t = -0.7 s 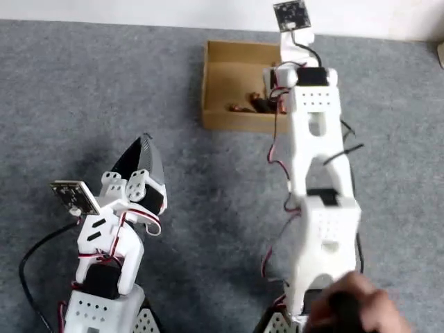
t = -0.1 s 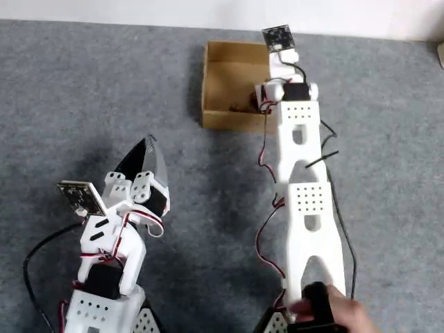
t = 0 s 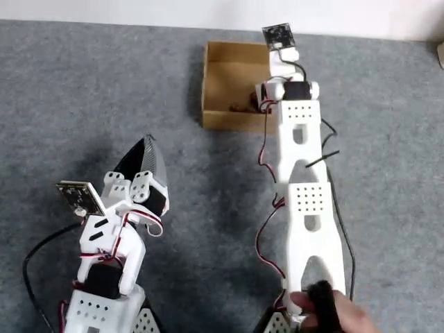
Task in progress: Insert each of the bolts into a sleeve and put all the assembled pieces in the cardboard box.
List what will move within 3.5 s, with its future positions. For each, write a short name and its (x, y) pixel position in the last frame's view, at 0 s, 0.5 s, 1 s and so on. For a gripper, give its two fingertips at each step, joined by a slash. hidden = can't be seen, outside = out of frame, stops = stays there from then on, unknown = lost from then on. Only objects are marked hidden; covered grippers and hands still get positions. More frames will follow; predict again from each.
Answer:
left gripper: (146, 137)/(151, 135) (146, 137)/(151, 135) (151, 139)/(156, 138) (149, 164)/(154, 165) (132, 201)/(136, 204) (124, 214)/(129, 215) (123, 220)/(128, 221) (125, 224)/(130, 226)
right gripper: (267, 99)/(283, 97) (271, 88)/(299, 87) (282, 73)/(334, 72) (303, 119)/(380, 118) (307, 205)/(380, 205) (289, 195)/(348, 202) (298, 209)/(336, 215) (314, 229)/(330, 231)

